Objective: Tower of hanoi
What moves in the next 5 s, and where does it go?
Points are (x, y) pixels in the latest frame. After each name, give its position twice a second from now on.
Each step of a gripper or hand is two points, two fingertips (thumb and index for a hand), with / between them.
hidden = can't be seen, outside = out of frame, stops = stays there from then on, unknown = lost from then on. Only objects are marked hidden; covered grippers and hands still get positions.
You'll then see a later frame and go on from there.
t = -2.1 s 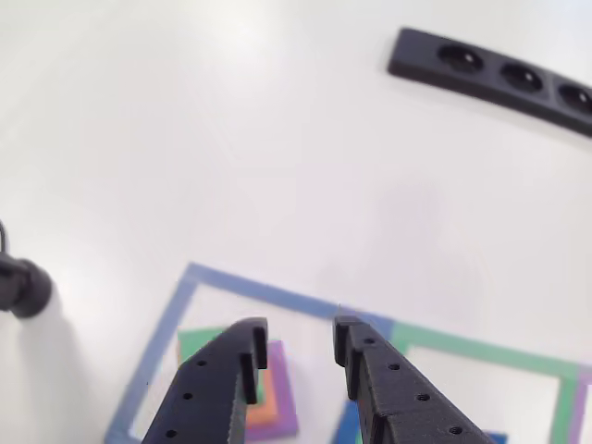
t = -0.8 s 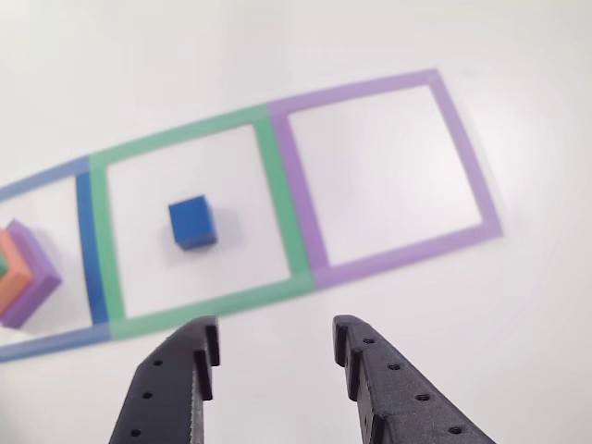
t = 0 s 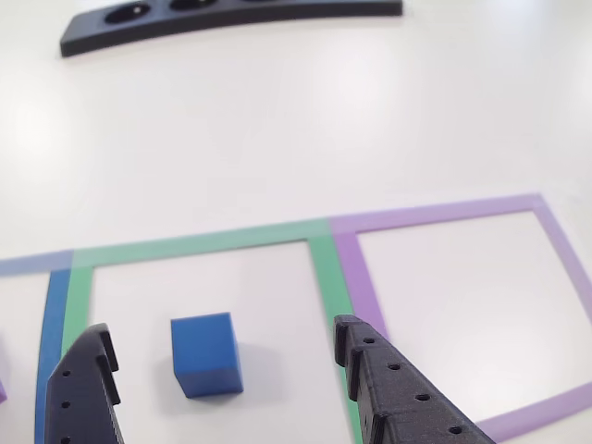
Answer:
small blue cube: (207, 356) (209, 336) (211, 334) (256, 325) (280, 345) (289, 351) stops
green block: hidden hidden hidden hidden hidden hidden (7, 326) (147, 245) (235, 185) (247, 235) (261, 325)
orange block: hidden hidden hidden hidden hidden hidden (26, 348) (158, 263) (240, 201) (250, 253) (265, 348)
large purple block: (1, 391) hidden hidden hidden hidden hidden (56, 363) (175, 275) (250, 214) (261, 266) (277, 361)
black robot gripper: (104, 325)/(336, 318) (97, 325)/(336, 318) (96, 326)/(336, 318) (123, 322)/(336, 318) (209, 319)/(336, 318) (236, 318)/(339, 318) stops

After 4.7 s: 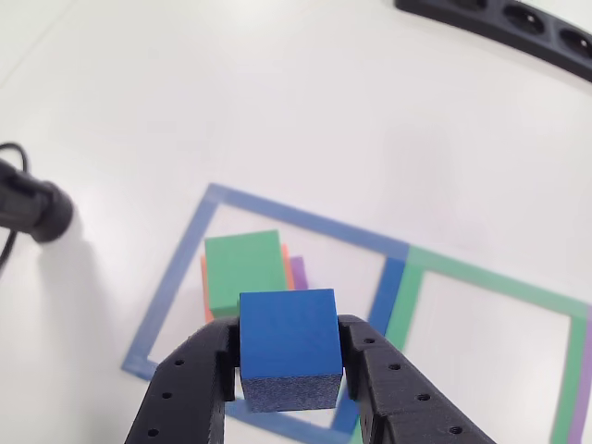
small blue cube: (290, 351) (290, 351) (290, 351) (290, 351) (290, 351) (288, 356) (286, 361) (285, 378) (286, 398) (265, 286) (218, 183)
green block: (247, 277) (270, 356) (273, 367) (275, 378) (278, 388) (278, 397) (279, 405) (279, 421) (281, 427) (263, 309) (220, 205)
orange block: (250, 295) (275, 383) (277, 393) (279, 404) (281, 414) (280, 421) (279, 428) (278, 438) (280, 438) (263, 323) (226, 222)
large purple block: (262, 309) (288, 396) (291, 405) (294, 414) (297, 424) (297, 429) (296, 434) (294, 441) (292, 442) (274, 328) (239, 230)
black robot gripper: (238, 318)/(339, 318) (238, 318)/(339, 318) (238, 318)/(339, 318) (238, 318)/(339, 318) (238, 318)/(339, 318) (219, 318)/(338, 318) (201, 317)/(336, 318) (168, 319)/(336, 318) (231, 319)/(336, 318) (284, 321)/(336, 318) (293, 322)/(336, 318)

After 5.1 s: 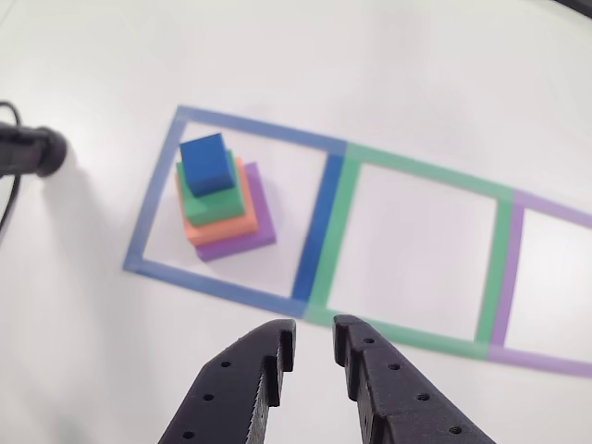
small blue cube: (207, 165) (165, 202) (157, 276) (119, 363) hidden hidden hidden hidden hidden hidden hidden
green block: (211, 187) (179, 226) (186, 293) (157, 367) hidden hidden hidden hidden hidden hidden hidden
orange block: (217, 203) (192, 241) (213, 301) (191, 363) (146, 426) hidden hidden hidden hidden hidden hidden
large purple block: (231, 213) (211, 247) (238, 298) (219, 350) (174, 411) (147, 433) (125, 442) (123, 440) stops

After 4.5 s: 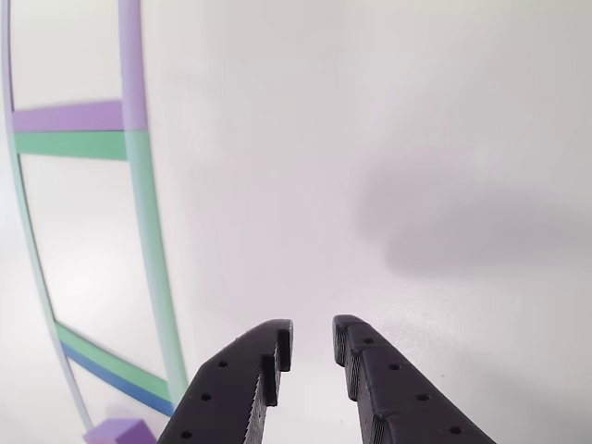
human hand: outside outside outside outside outside outside outside outside (5, 442)/(74, 435) (10, 442)/(73, 435) (4, 442)/(51, 441)

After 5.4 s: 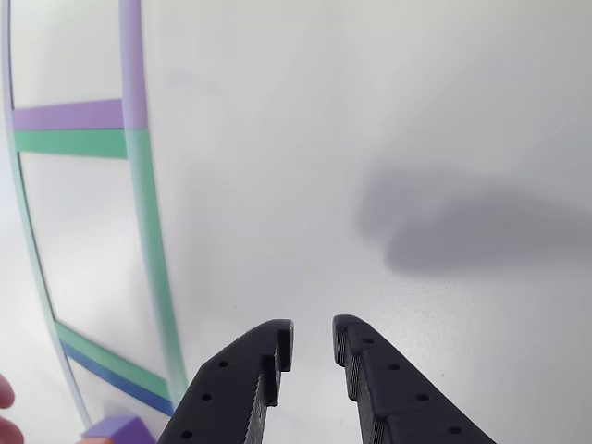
orange block: (94, 442) (94, 442) (94, 442) hidden (14, 17) (14, 19) (16, 23) (20, 28) (20, 28) (20, 28) (15, 15)
large purple block: (119, 435) (119, 435) (94, 395) (31, 296) (29, 117) (43, 28) (46, 33) (53, 37) (53, 37) (53, 37) (45, 23)
human hand: (0, 442)/(20, 438) (0, 442)/(31, 439) (4, 392)/(47, 387) (5, 265)/(14, 248) outside outside outside outside outside outside outside

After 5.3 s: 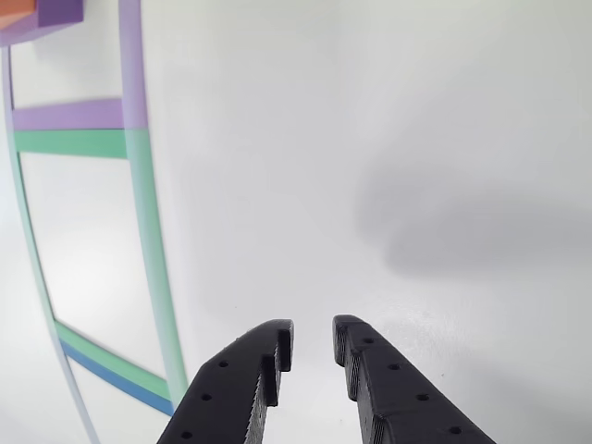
orange block: (11, 5) (11, 5) (11, 5) (11, 5) (11, 5) (11, 5) hidden hidden hidden hidden (364, 128)
large purple block: (38, 11) (38, 11) (38, 11) (38, 11) (38, 11) (39, 11) (55, 7) (71, 3) (121, 17) (261, 83) (361, 141)

